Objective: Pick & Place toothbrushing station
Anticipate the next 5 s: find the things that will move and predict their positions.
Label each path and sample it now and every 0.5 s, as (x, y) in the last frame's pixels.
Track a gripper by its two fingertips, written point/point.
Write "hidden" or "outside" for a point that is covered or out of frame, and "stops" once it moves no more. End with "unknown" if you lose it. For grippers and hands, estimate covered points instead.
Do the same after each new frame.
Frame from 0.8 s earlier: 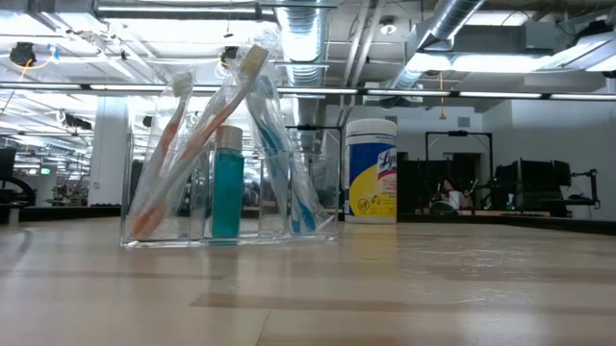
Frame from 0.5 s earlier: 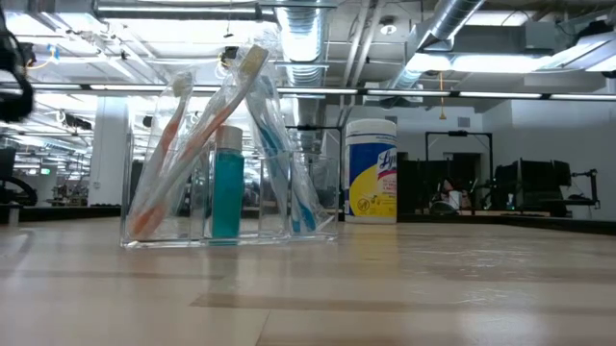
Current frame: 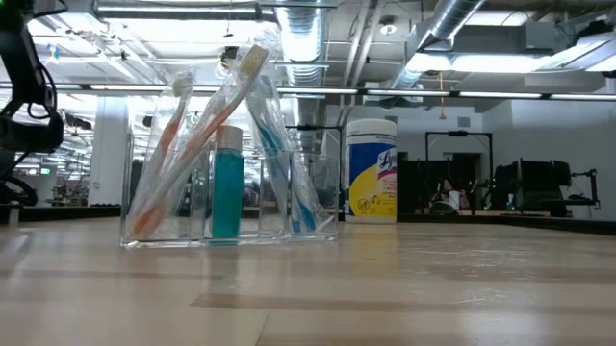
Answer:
robot's left gripper: outside outside outside outside outside outside outside (82, 9)/outside (79, 24)/outside (89, 42)/(50, 6) (103, 40)/(66, 9)
robot's right gripper: outside outside outside outside (507, 20)/(505, 42) (468, 78)/(466, 100) (471, 93)/(466, 117) (477, 90)/(468, 116) stops

